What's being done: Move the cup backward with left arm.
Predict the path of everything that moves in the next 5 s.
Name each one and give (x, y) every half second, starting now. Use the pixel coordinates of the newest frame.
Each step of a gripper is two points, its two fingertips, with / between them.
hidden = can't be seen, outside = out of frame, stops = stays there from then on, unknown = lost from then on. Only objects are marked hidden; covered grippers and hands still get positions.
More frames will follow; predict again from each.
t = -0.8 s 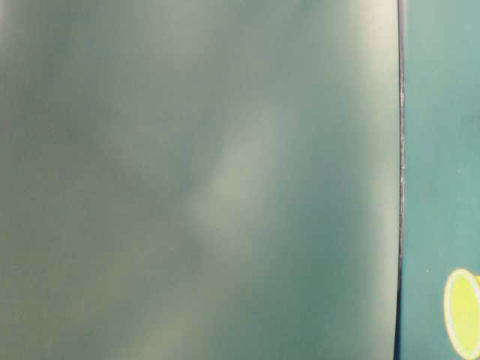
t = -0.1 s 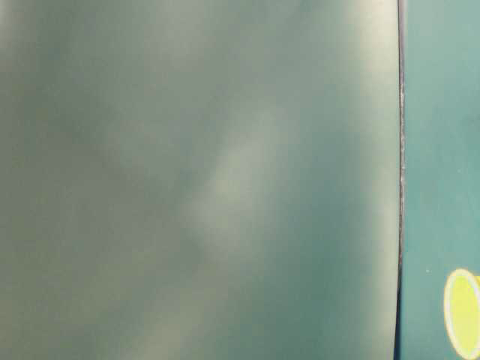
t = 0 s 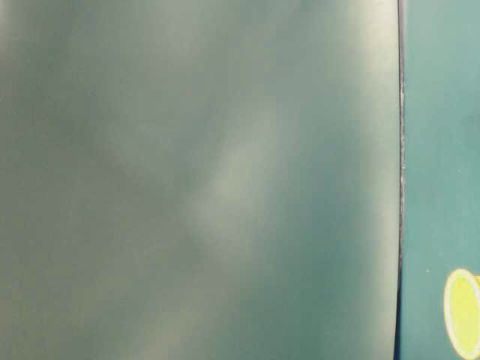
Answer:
yellow cup: (467, 313) (467, 313) (467, 313) (467, 313) (467, 313) (466, 308) (466, 298) (465, 288) (439, 267) (418, 255) (401, 247)
black and white gripper: outside outside outside outside (456, 335)/(478, 358) (456, 326)/(478, 349) (455, 310)/(478, 331) (454, 294)/(478, 313) (420, 265)/(448, 265) (401, 249)/(422, 243) (388, 240)/(403, 234)

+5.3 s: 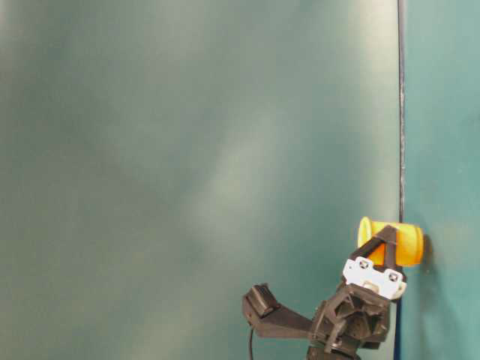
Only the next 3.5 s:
yellow cup: (391, 243) (385, 245) (385, 245) (384, 244) stops
black and white gripper: (381, 236)/(391, 228) (376, 237)/(386, 230) (376, 237)/(385, 229) (375, 237)/(385, 229) stops

